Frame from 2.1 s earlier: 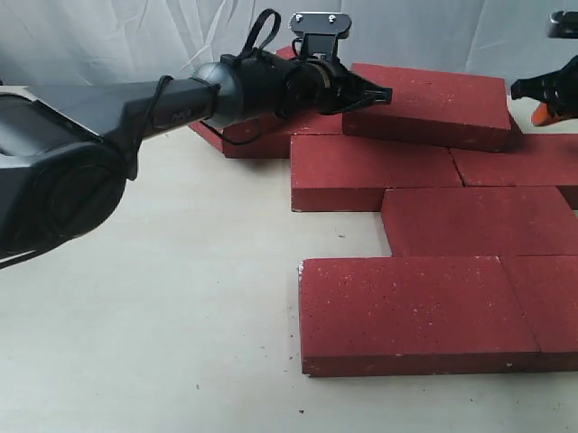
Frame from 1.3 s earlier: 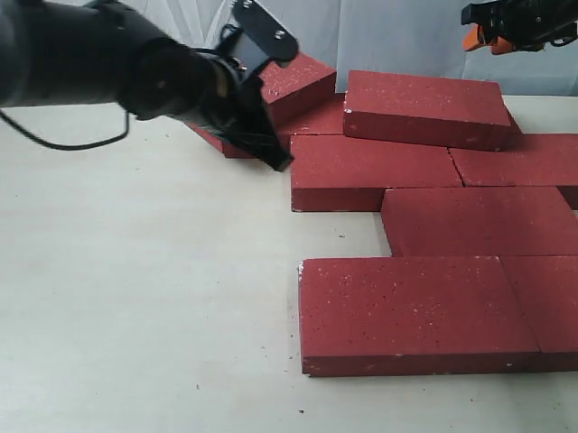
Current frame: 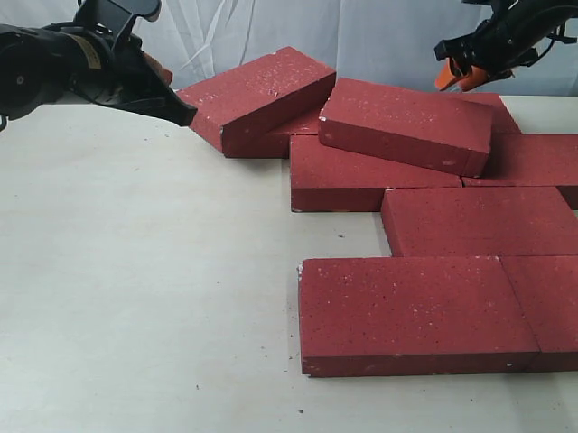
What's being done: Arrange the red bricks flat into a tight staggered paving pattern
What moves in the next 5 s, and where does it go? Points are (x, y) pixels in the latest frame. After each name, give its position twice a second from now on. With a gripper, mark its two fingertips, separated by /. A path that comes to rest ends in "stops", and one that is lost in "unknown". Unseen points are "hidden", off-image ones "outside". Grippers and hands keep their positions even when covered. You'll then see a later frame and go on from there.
red brick: (406, 126) (406, 126) (406, 126) (406, 126) (406, 126) (406, 126) (408, 117) (423, 72) (362, 76) (242, 124) (178, 178)
robot's left gripper: (169, 80)/(170, 80) (169, 81)/(170, 81) (169, 80)/(170, 80) (169, 80)/(170, 80) (169, 79)/(170, 80) (170, 79)/(170, 79) (170, 78)/(170, 79) (165, 86)/(165, 86) (42, 86)/(42, 86) outside outside
robot's right gripper: (437, 86)/(461, 88) (421, 72)/(442, 64) (427, 80)/(445, 73) (500, 74)/(525, 84) (474, 129)/(516, 145) (461, 133)/(499, 149) (466, 132)/(488, 141) (501, 49)/(511, 55) (478, 38)/(486, 44) (341, 87)/(350, 91) (259, 149)/(270, 151)

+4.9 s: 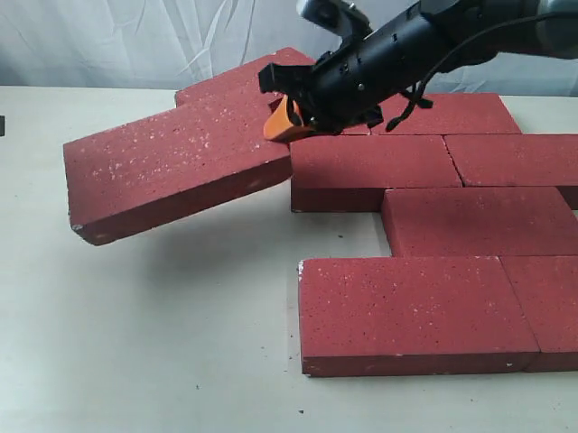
red brick: (179, 163) (177, 235) (180, 240) (180, 240) (182, 241) (186, 244) (190, 246) (192, 247) (195, 246) stops
robot's left gripper: outside outside outside outside (49, 230)/(49, 230) (80, 222)/(81, 222) (99, 216)/(99, 216) (95, 210)/(96, 210) (101, 225)/(101, 225) (113, 218)/(113, 218) (113, 219)/(113, 219)
robot's right gripper: (268, 131)/(278, 134) (250, 188)/(272, 193) (303, 194)/(305, 193) (295, 206)/(296, 205) (285, 220)/(286, 219) (283, 239)/(284, 238) (295, 258)/(296, 258) (313, 250)/(314, 250) (305, 231)/(305, 231) (302, 224)/(302, 223) (301, 227)/(301, 226)

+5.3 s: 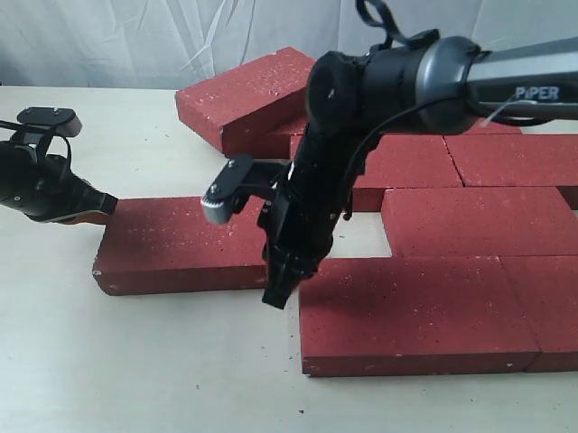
red brick: (198, 244) (203, 244) (210, 243) (222, 241) (231, 239) (235, 239) (255, 239) (277, 237) (293, 236) (300, 234) (300, 234)
robot's left gripper: (113, 219)/(113, 219) (113, 219)/(114, 219) (120, 219)/(120, 219) (127, 214)/(127, 214) (123, 191)/(124, 192) (128, 227)/(128, 227) (167, 232)/(168, 232) (186, 229)/(187, 229) (206, 231)/(206, 231) (218, 231)/(218, 231) (205, 218)/(205, 218)
robot's right gripper: (275, 296)/(275, 295) (273, 273)/(273, 272) (264, 264)/(264, 263) (333, 209)/(334, 208) (352, 195)/(353, 194) (350, 191)/(351, 191) stops

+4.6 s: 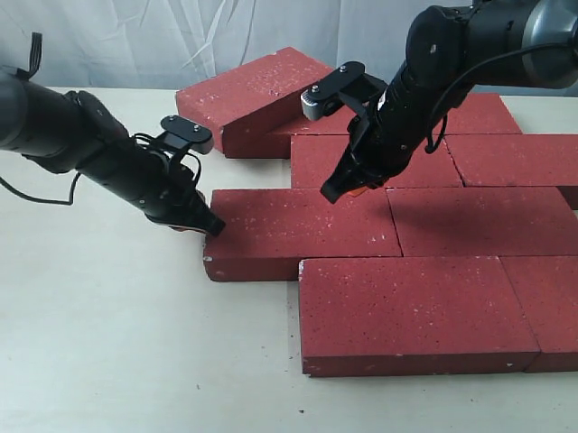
robot's left gripper: (217, 232)/(218, 232) (196, 212)/(197, 212) (185, 201)/(185, 201) (173, 136)/(174, 137) (194, 130)/(194, 130) (199, 134)/(200, 135) (204, 122)/(204, 122) (191, 134)/(192, 134) (197, 146)/(197, 146) (193, 140)/(194, 140) (175, 126)/(175, 126)
robot's right gripper: (349, 190)/(350, 189) (349, 190)/(350, 189) (343, 174)/(344, 173) (350, 30)/(350, 30) (339, 50)/(339, 50) (338, 67)/(338, 67) (332, 70)/(332, 70) (344, 55)/(344, 55) (340, 68)/(340, 68) (336, 84)/(337, 84) (340, 69)/(340, 69)

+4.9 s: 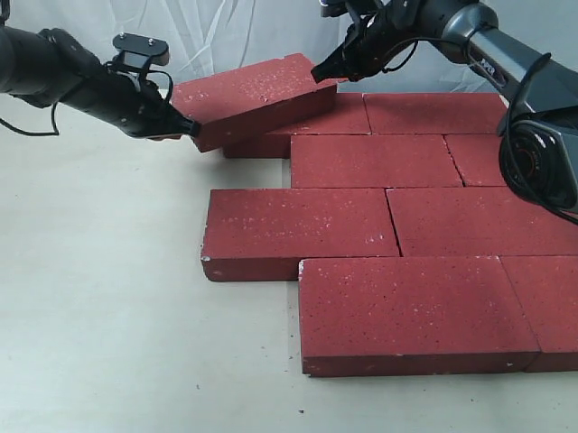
red brick: (253, 100) (252, 100) (253, 93) (242, 88) (221, 95) (164, 138) (131, 149) (120, 156) (118, 166) (119, 175) (119, 185)
robot's left gripper: (183, 133)/(183, 133) (183, 125)/(183, 125) (184, 112)/(185, 112) (164, 94)/(164, 94) (138, 89)/(139, 89) (62, 128)/(63, 128) (47, 143)/(47, 143) (29, 156)/(30, 156) (7, 161)/(7, 161) (2, 129)/(3, 129) outside
robot's right gripper: (339, 75)/(339, 75) (329, 82)/(329, 82) (328, 72)/(328, 72) (333, 68)/(333, 68) (322, 80)/(322, 80) (252, 147)/(252, 147) (234, 158)/(234, 158) (217, 147)/(217, 147) (242, 156)/(242, 156) (249, 153)/(249, 153) (169, 203)/(169, 203)

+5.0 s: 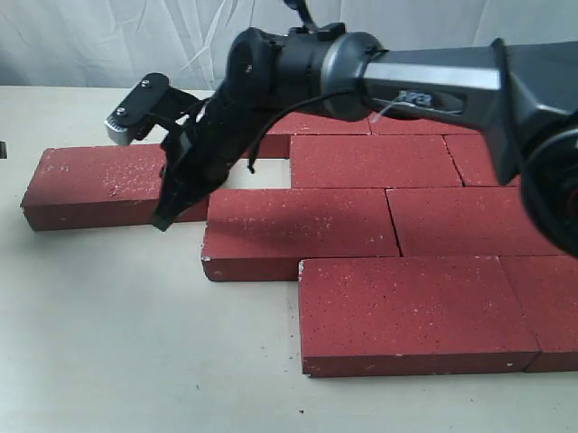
red brick: (119, 185) (119, 185) (119, 184) (120, 183) (122, 181) (124, 180) (124, 178) (126, 176) (134, 173) stops
robot's left gripper: outside (2, 173)/(2, 173) (22, 173)/(22, 173) (31, 163)/(32, 163) (42, 154)/(43, 154) (54, 144)/(54, 144) (42, 139)/(42, 139) (52, 165)/(53, 165) (58, 163)/(58, 163) stops
robot's right gripper: (169, 203)/(169, 203) (162, 210)/(162, 210) (159, 201)/(159, 201) (163, 212)/(163, 212) (160, 209)/(160, 209) (157, 202)/(157, 202) (198, 175)/(198, 175) (166, 195)/(166, 195) (220, 114)/(220, 114) (237, 162)/(237, 162) (223, 173)/(223, 173)

